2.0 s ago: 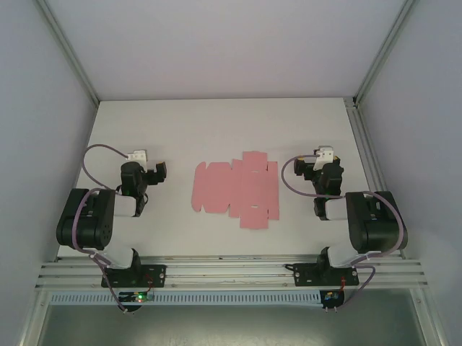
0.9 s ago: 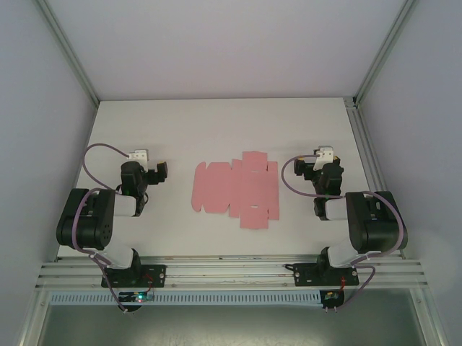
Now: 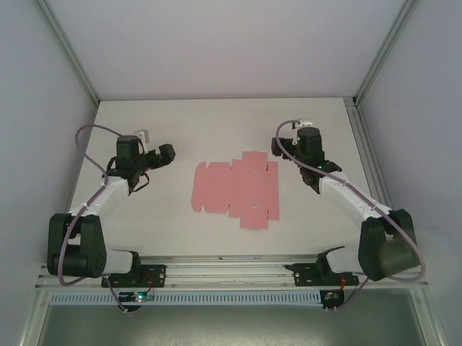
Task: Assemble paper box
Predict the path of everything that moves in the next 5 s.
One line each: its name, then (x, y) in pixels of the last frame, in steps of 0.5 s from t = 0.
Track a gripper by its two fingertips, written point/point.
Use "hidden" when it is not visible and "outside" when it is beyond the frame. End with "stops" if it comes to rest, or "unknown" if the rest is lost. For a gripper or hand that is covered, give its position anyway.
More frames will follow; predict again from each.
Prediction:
pink paper box: (237, 190) (237, 190) (238, 190) (238, 190) (240, 187) (243, 185) (245, 182) (245, 183) (244, 185) (240, 182) (238, 174)
robot's left gripper: (150, 154)/(171, 147) (180, 174)/(199, 167) (186, 182)/(204, 174) (187, 186)/(205, 178) (195, 187)/(210, 178) (205, 179)/(213, 170) (216, 167)/(221, 161) (223, 164)/(226, 160) (218, 168)/(219, 168) (215, 167)/(215, 167) (207, 166)/(207, 166)
robot's right gripper: (278, 137)/(300, 138) (265, 171)/(278, 172) (266, 176)/(280, 177) (265, 177)/(277, 178) (266, 177)/(277, 178) (266, 177)/(277, 177) (266, 175)/(276, 176) (266, 175)/(277, 176) (264, 175)/(276, 176) (256, 181)/(263, 182) (257, 175)/(263, 175)

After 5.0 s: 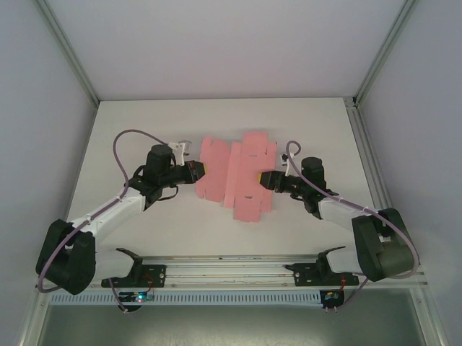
pink paper box: (238, 174) (228, 177) (219, 179) (213, 181) (220, 187) (227, 192) (227, 190) (227, 185) (225, 182) (223, 182) (221, 182)
robot's left gripper: (206, 166)/(207, 166) (199, 166)/(199, 166) (182, 170)/(194, 167) (134, 156)/(160, 145) (154, 155)/(178, 147) (179, 159)/(201, 158) (189, 160)/(210, 161) (176, 164)/(199, 161) (152, 179)/(175, 169) (162, 178)/(183, 169) (178, 173)/(195, 168)
robot's right gripper: (257, 175)/(263, 175) (259, 175)/(261, 175) (254, 164)/(254, 164) (243, 159)/(243, 158) (239, 163)/(239, 163) (238, 160)/(238, 160) (236, 161)/(236, 161) (233, 163)/(233, 163) (235, 156)/(235, 155) (240, 154)/(240, 154) (241, 157)/(241, 157)

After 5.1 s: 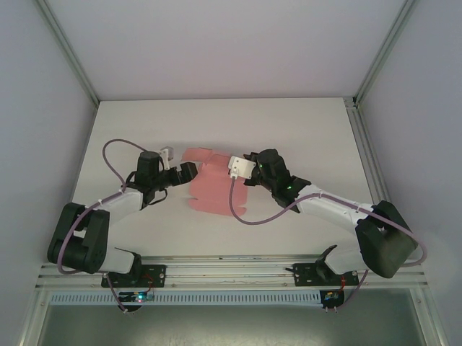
pink paper box: (220, 182) (223, 184) (227, 187) (231, 188) (231, 189) (232, 191) (233, 193) (232, 192) (230, 191) (228, 189) (226, 187)
robot's left gripper: (179, 171)/(196, 166) (190, 170)/(208, 168) (175, 175)/(197, 171) (145, 178)/(168, 168) (169, 166)/(183, 159) (198, 173)/(207, 173) (205, 181)/(213, 183) (208, 179)/(215, 181) (209, 172)/(212, 173) (209, 167)/(211, 168) (204, 166)/(204, 166)
robot's right gripper: (240, 158)/(240, 158) (240, 161)/(240, 161) (238, 161)/(238, 160) (239, 162)/(239, 162) (238, 163)/(238, 163) (239, 163)/(239, 163) (239, 168)/(239, 167) (237, 174)/(237, 174) (234, 174)/(234, 174) (232, 173)/(232, 173) (234, 180)/(236, 169)

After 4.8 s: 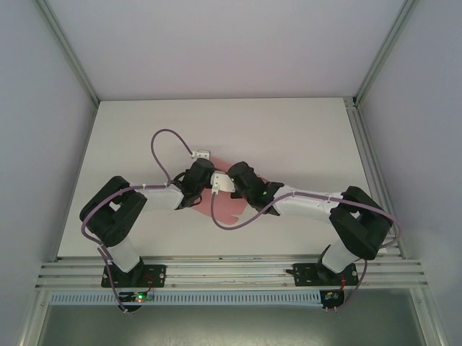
pink paper box: (227, 189) (224, 185) (236, 192) (230, 192) (227, 187) (226, 185) (227, 186) (229, 190) (227, 182) (221, 162) (224, 155)
robot's left gripper: (208, 168)/(208, 168) (204, 168)/(204, 168) (222, 164)/(222, 164) (223, 162)/(223, 162) (217, 156)/(217, 156) (204, 162)/(204, 162) (206, 163)/(206, 163) (211, 167)/(211, 167) (208, 160)/(208, 160) (194, 147)/(194, 147) (198, 144)/(198, 144)
robot's right gripper: (231, 172)/(231, 172) (233, 186)/(243, 160) (282, 129)/(312, 118) (237, 161)/(256, 146) (231, 157)/(249, 143) (272, 138)/(299, 124) (244, 171)/(259, 147) (231, 163)/(248, 139) (244, 178)/(259, 150) (287, 157)/(313, 156) (255, 142)/(270, 143)

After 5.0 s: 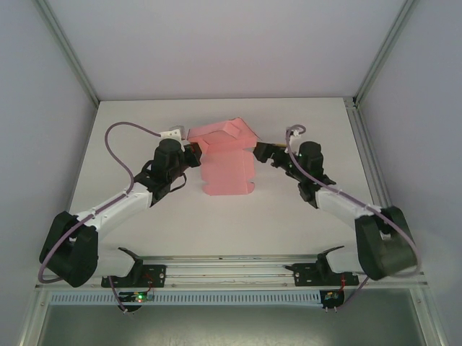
pink paper box: (224, 155) (224, 154) (221, 162) (225, 164) (228, 168) (228, 171) (228, 170) (229, 171) (229, 171) (232, 169) (234, 164)
robot's left gripper: (198, 144)/(198, 144) (200, 145)/(200, 145) (202, 149)/(202, 149) (204, 150)/(204, 150) (207, 149)/(207, 149) (209, 151)/(209, 151) (209, 152)/(209, 152) (205, 151)/(205, 151) (207, 151)/(207, 151) (210, 152)/(210, 152) (210, 154)/(210, 154)
robot's right gripper: (255, 142)/(271, 144) (244, 138)/(258, 136) (243, 149)/(267, 142) (253, 151)/(278, 143) (287, 149)/(313, 143) (255, 155)/(263, 148) (238, 162)/(246, 155) (237, 153)/(255, 142) (243, 152)/(258, 143) (241, 148)/(250, 142) (251, 133)/(252, 133)

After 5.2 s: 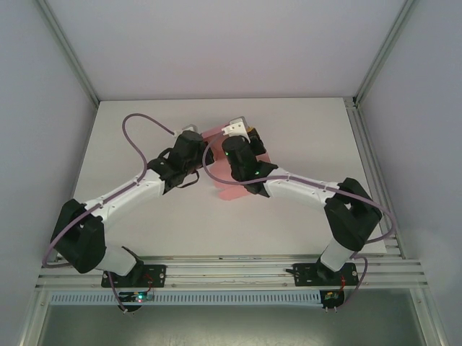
pink paper box: (235, 161) (234, 160) (232, 159) (227, 160) (203, 164) (197, 183) (204, 183) stops
robot's left gripper: (209, 150)/(209, 150) (205, 147)/(205, 147) (202, 151)/(202, 151) (199, 147)/(199, 147) (186, 120)/(186, 120) (218, 168)/(218, 168) (232, 165)/(226, 184) (238, 139)/(243, 167) (160, 135)/(188, 135) (153, 167)/(180, 163) (158, 170)/(184, 166)
robot's right gripper: (251, 128)/(252, 128) (248, 125)/(249, 124) (242, 128)/(250, 126) (239, 151)/(262, 136) (278, 147)/(304, 139) (280, 164)/(305, 156) (285, 165)/(311, 159) (284, 165)/(309, 161) (251, 155)/(271, 144) (205, 150)/(211, 132) (200, 162)/(201, 150)

